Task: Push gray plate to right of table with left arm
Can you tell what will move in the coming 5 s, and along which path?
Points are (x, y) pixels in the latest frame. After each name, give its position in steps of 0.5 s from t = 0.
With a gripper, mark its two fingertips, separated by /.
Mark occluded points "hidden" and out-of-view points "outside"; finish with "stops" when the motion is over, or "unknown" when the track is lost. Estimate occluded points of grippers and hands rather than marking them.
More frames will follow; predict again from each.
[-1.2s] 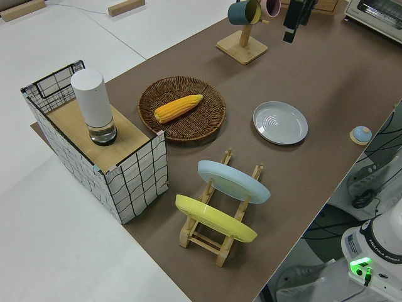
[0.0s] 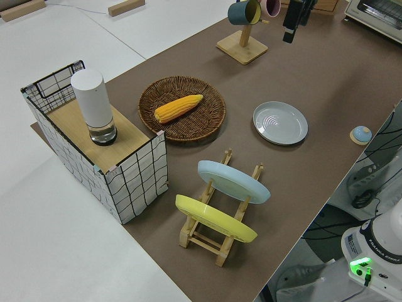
gray plate: (280, 123) (280, 123) (280, 123) (280, 123) (280, 123) (280, 123) (280, 123) (280, 123) (280, 123) (283, 119) (287, 114)
black robot gripper: (286, 42)/(289, 40) (289, 40)/(291, 38) (291, 38)/(294, 36) (292, 38)/(295, 37) (288, 48)/(290, 46) (281, 71)/(283, 70) (272, 104)/(275, 102) (267, 125)/(270, 124) (264, 141)/(267, 139) (267, 142)/(269, 140) (273, 135)/(276, 133)

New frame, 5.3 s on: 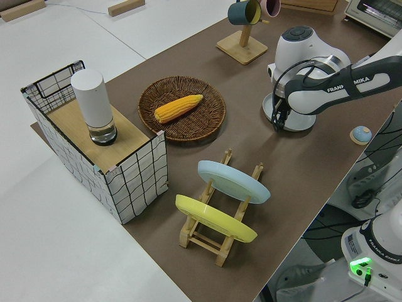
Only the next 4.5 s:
gray plate: (289, 111) (305, 100) (321, 88) (331, 81) (336, 75) (341, 70) stops
black robot gripper: (276, 131)/(279, 130) (295, 118)/(298, 117) (314, 105)/(317, 103) (325, 97)/(328, 95) (331, 92)/(333, 90) (336, 87)/(339, 85) (320, 85)/(323, 83) (302, 84)/(305, 82) (294, 70)/(297, 69) (295, 55)/(297, 53)

